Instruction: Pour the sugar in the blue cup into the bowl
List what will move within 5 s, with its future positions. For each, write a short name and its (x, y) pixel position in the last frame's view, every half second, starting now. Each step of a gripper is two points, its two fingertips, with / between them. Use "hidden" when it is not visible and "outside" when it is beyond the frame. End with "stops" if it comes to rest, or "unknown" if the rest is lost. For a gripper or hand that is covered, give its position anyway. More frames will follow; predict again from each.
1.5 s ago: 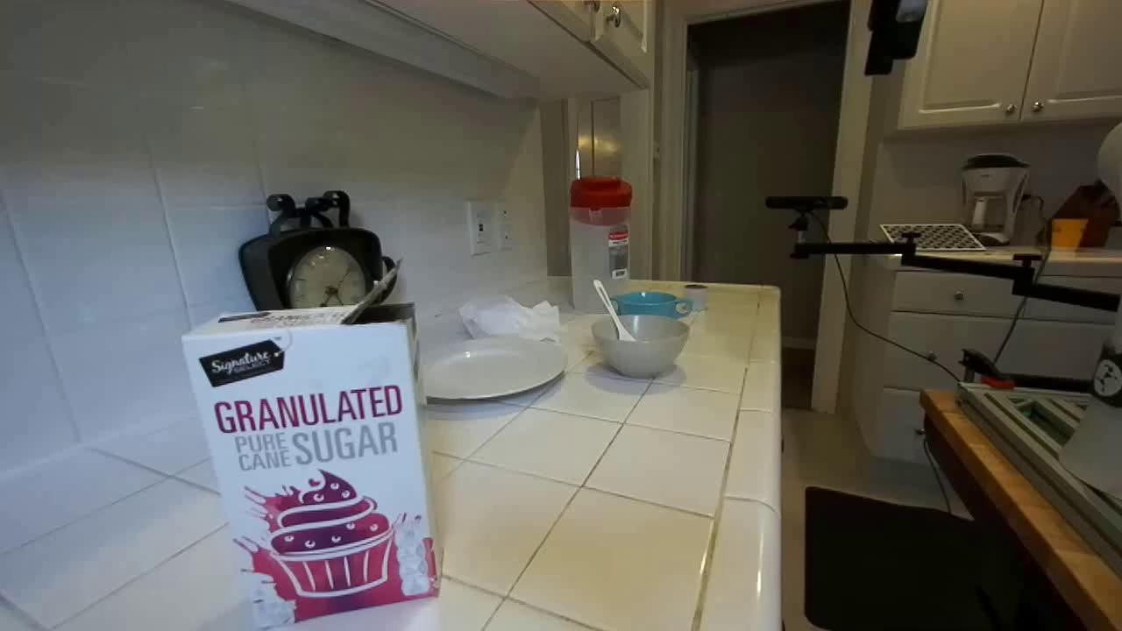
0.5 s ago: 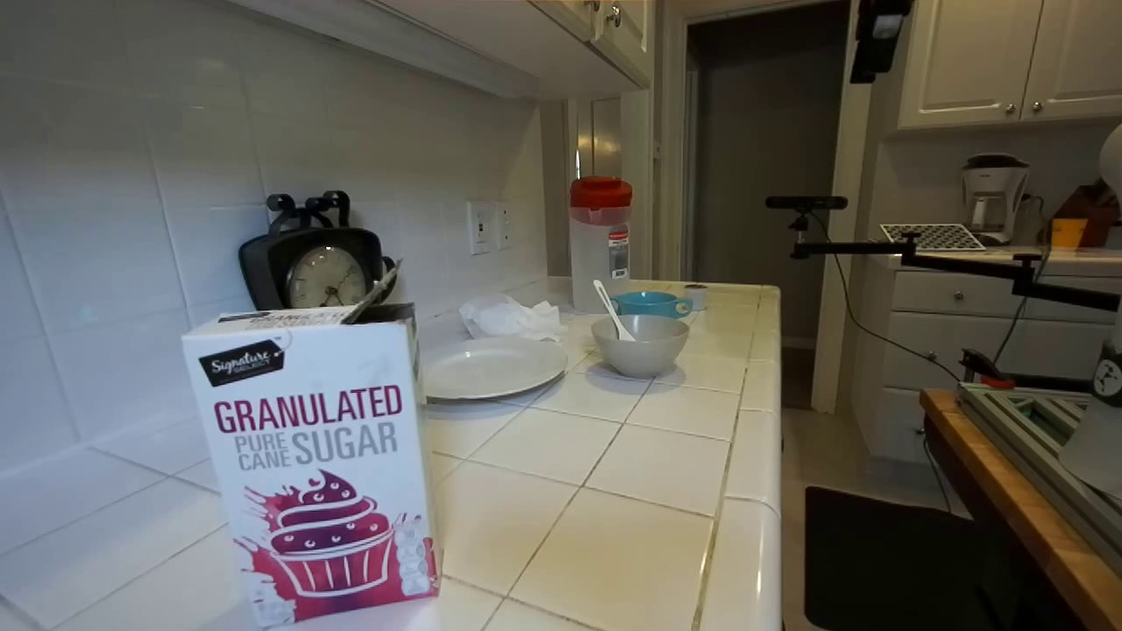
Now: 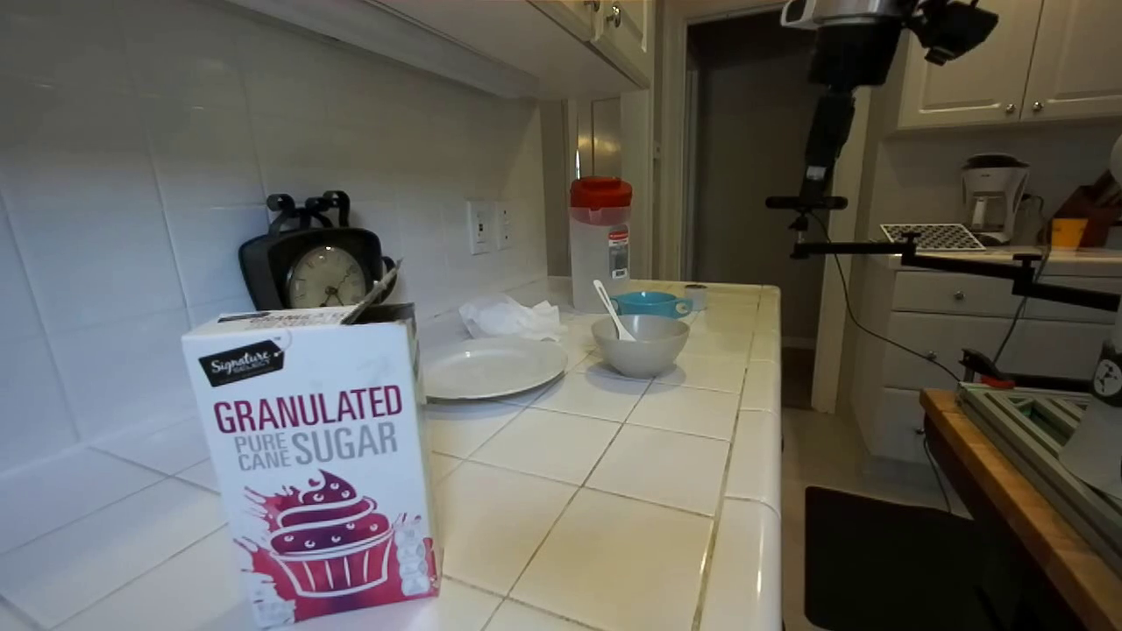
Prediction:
gripper: (814, 189)/(807, 200) (804, 198)/(795, 210) (758, 198)/(746, 204) (735, 240)/(725, 250) (724, 280)/(716, 294) (720, 293)/(716, 314) (718, 293)/(714, 314) (710, 287)/(705, 307) (699, 293)/(691, 311) (696, 294)/(688, 311) (687, 299)/(683, 307)

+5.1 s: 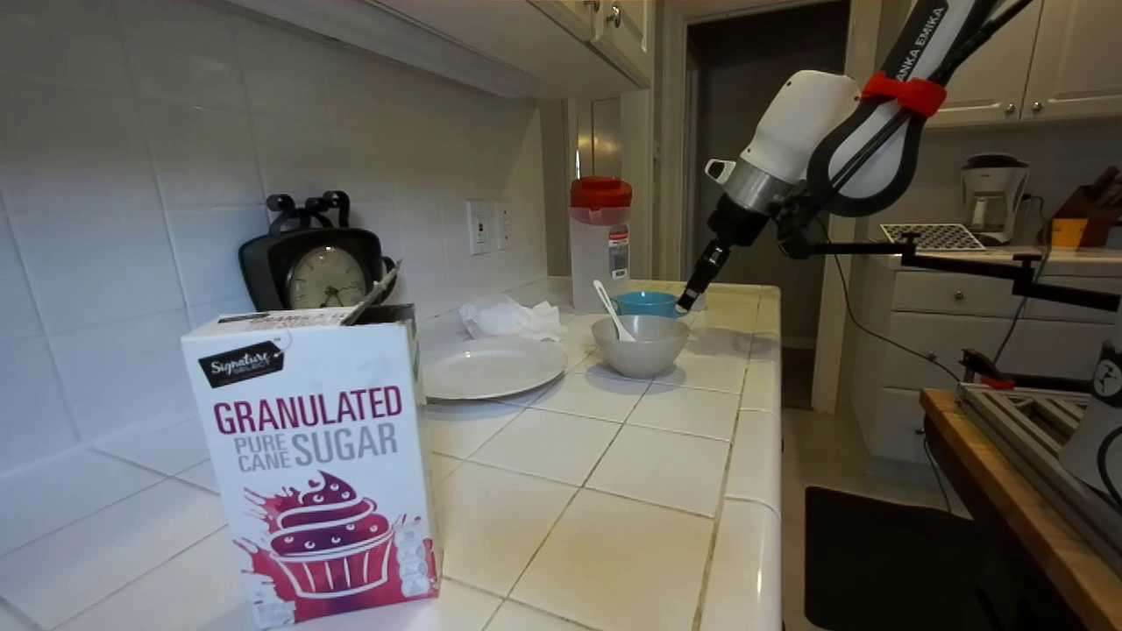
blue measuring cup: (647, 315) (645, 315) (644, 315) (642, 315) (636, 310) (631, 289) (634, 270) (637, 264) stops
gripper: (685, 296)/(681, 306) (679, 298)/(675, 307) (678, 307)/(675, 315) (676, 304)/(673, 310) (673, 305)/(672, 308) (670, 284)/(669, 287) (676, 255)/(676, 258) (672, 246)/(673, 250) (681, 246)/(683, 251) stops

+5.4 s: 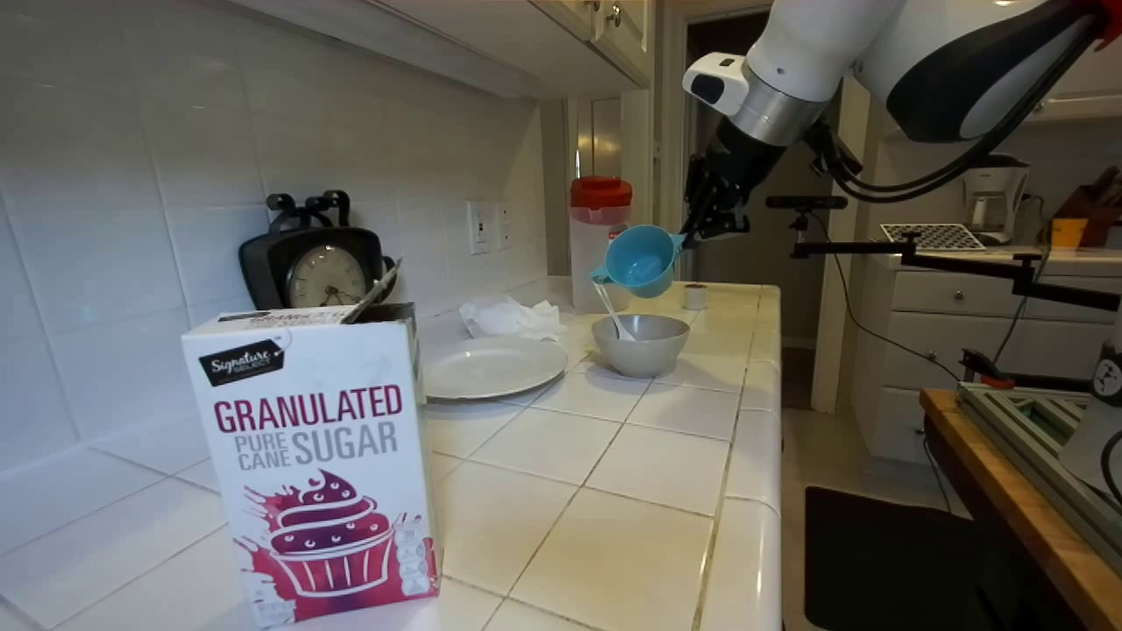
blue measuring cup: (640, 259) (647, 263) (657, 240) (654, 244) (650, 245) (650, 236) (646, 230) (647, 232) (653, 232) (655, 237) (639, 244)
gripper: (682, 237)/(685, 244) (688, 240)/(691, 246) (698, 214)/(701, 221) (695, 218)/(698, 225) (692, 218)/(696, 225) (692, 207)/(696, 215) (685, 197)/(690, 205) (686, 198)/(690, 206) (693, 193)/(698, 200) (690, 197)/(695, 205) (670, 206)/(676, 213)

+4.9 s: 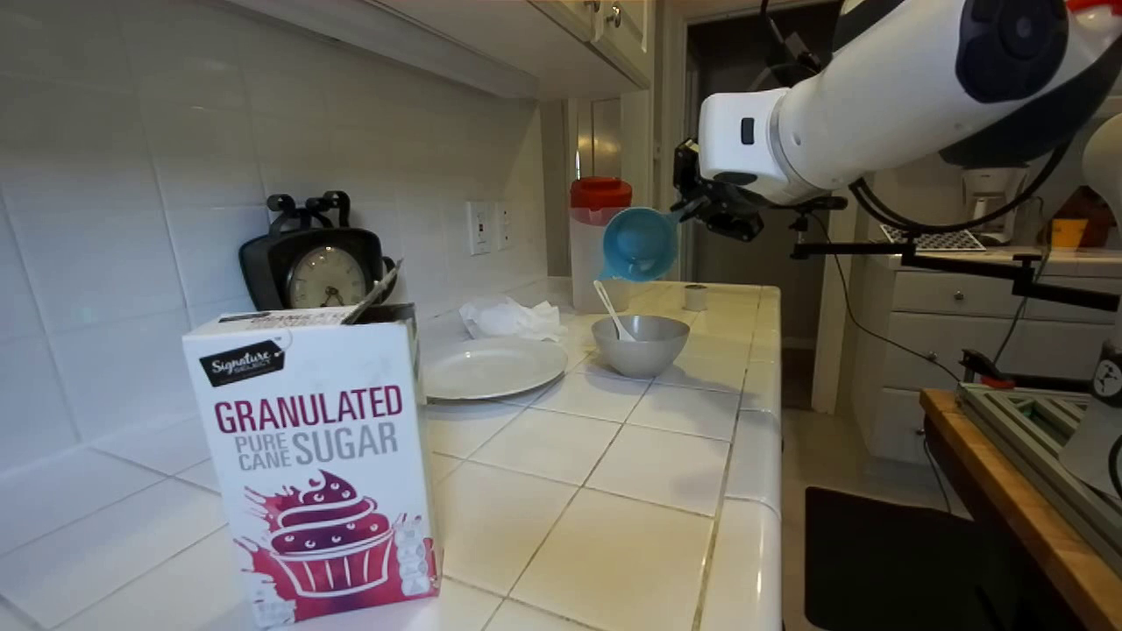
blue measuring cup: (640, 244) (632, 247) (632, 242) (636, 239) (640, 237) (643, 232) (645, 224) (643, 221) stops
gripper: (673, 205)/(678, 212) (665, 208)/(670, 215) (666, 202)/(672, 209) (671, 197)/(677, 204) (673, 197)/(679, 204) (677, 190)/(683, 197) (679, 181)/(685, 188) (678, 178)/(684, 185) (674, 170)/(680, 177) stops

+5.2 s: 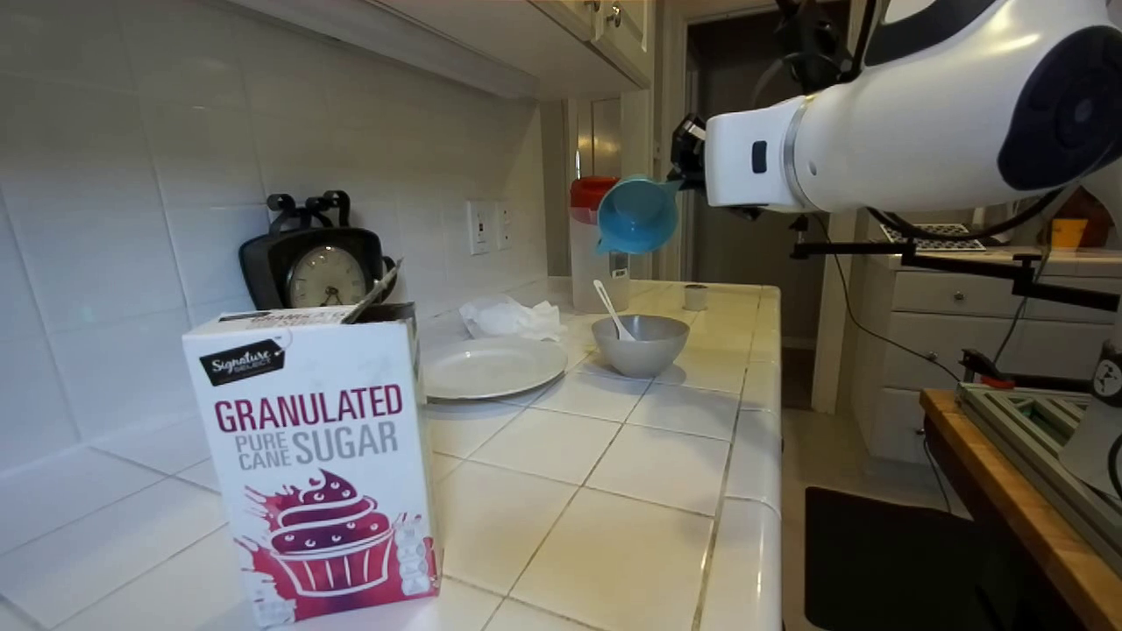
blue measuring cup: (638, 216) (643, 207) (641, 214) (632, 226) (632, 232) (640, 232) (648, 233) (654, 254) (656, 282) (651, 302) (646, 310)
gripper: (670, 172)/(677, 178) (678, 166)/(684, 173) (682, 176)/(687, 184) (675, 206)/(679, 213) (680, 201)/(683, 207) (694, 210)/(695, 215) (693, 219)/(693, 222) (692, 245)/(692, 248) (697, 278)/(697, 281) (687, 296)/(687, 298) (678, 301)/(678, 304)

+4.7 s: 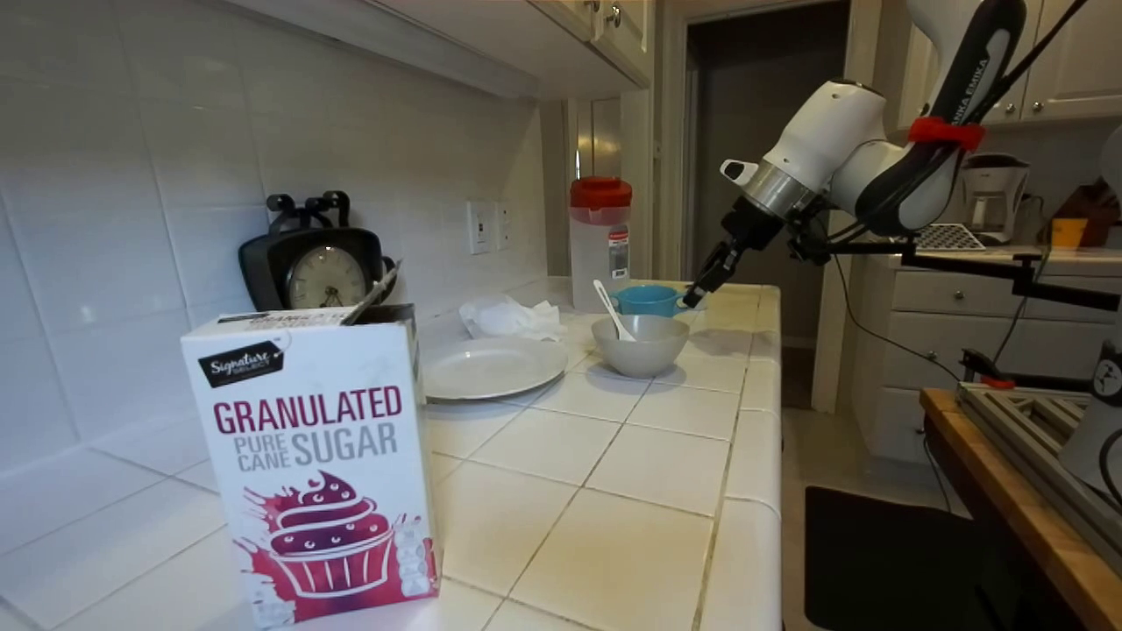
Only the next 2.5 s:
gripper: (686, 302)/(685, 304) (675, 297)/(675, 301) (669, 254)/(666, 268) (700, 278)/(694, 299) (741, 204)/(731, 216) (737, 219)/(726, 233)

